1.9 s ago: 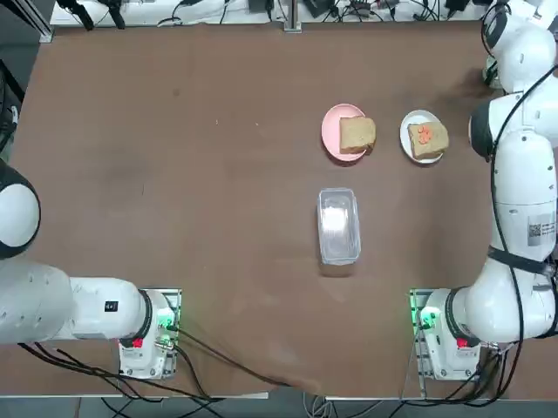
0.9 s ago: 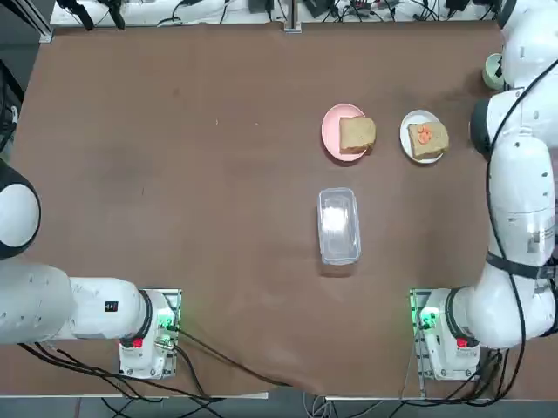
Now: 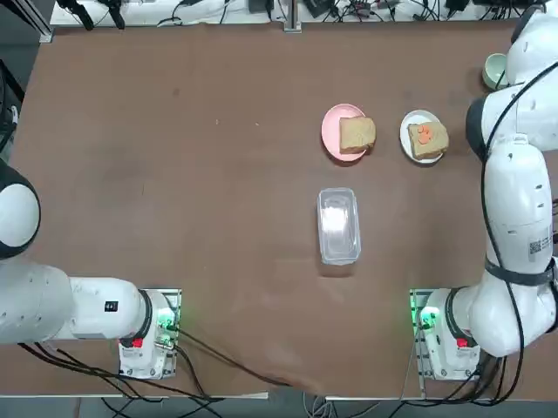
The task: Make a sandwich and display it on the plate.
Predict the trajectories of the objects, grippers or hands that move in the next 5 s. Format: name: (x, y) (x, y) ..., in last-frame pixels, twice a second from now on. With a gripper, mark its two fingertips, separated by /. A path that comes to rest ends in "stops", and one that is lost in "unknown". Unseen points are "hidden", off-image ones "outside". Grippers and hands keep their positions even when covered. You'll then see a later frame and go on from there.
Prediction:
right gripper: (507, 101)/(527, 105) (506, 113)/(525, 118) (500, 123)/(520, 127) (498, 129)/(515, 132) (500, 132)/(510, 135) (502, 131)/(507, 133) (501, 121)/(505, 123) (498, 104)/(502, 106) (477, 96)/(482, 98) (458, 98)/(463, 99) (445, 104)/(450, 106)

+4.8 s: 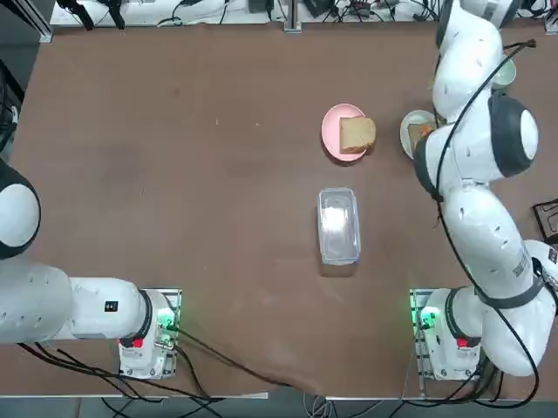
right gripper: (450, 100)/(454, 102) (441, 109)/(445, 111) (432, 118)/(436, 119) (430, 126)/(434, 128) (427, 132)/(432, 134) (424, 134)/(433, 136) (418, 132)/(439, 137) (418, 112)/(439, 118) (406, 91)/(427, 98) (394, 83)/(415, 91) (388, 79)/(408, 88)

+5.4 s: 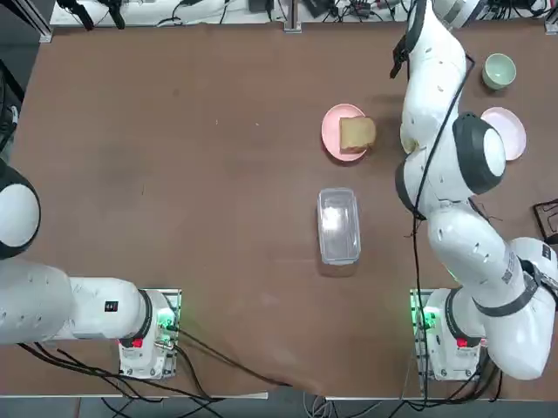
right gripper: (392, 77)/(412, 87) (380, 87)/(399, 98) (367, 97)/(386, 108) (365, 102)/(384, 114) (364, 107)/(382, 119) (366, 115)/(384, 125) (366, 119)/(384, 128) (364, 120)/(382, 130) (364, 124)/(379, 132) (364, 127)/(376, 133) (365, 129)/(373, 133)

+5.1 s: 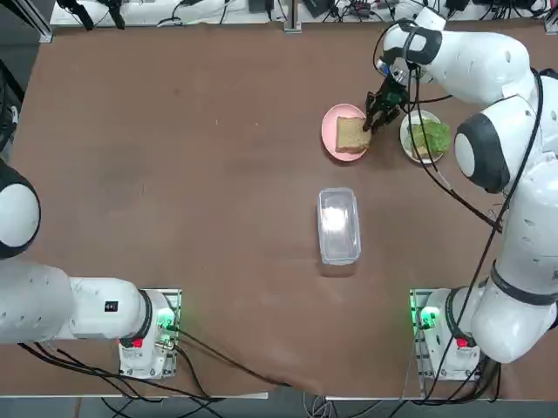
plain bread slice: (353, 134) (355, 130) (358, 126) (361, 121) (374, 109) (391, 101) (410, 109) (430, 117) (433, 124) (432, 126) (433, 130)
right gripper: (365, 130)/(372, 132) (368, 124)/(374, 127) (370, 119)/(375, 122) (373, 112)/(378, 116) (388, 99)/(393, 101) (405, 91)/(410, 93) (425, 98)/(430, 100) (445, 104)/(449, 106) (448, 111)/(452, 112) (446, 114)/(451, 116) (448, 119)/(452, 120)

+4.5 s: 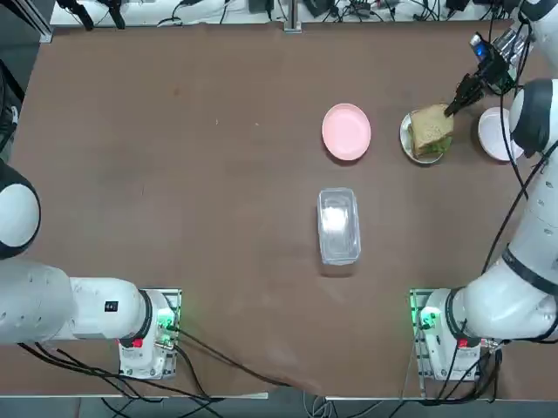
plain bread slice: (432, 126) (433, 130) (432, 135) stops
right gripper: (446, 114)/(451, 116) (448, 119)/(452, 120) (447, 125)/(452, 126) (446, 126)/(453, 130) (449, 117)/(458, 123) (457, 101)/(467, 107) (480, 60)/(491, 65) (492, 24)/(506, 27) outside outside outside

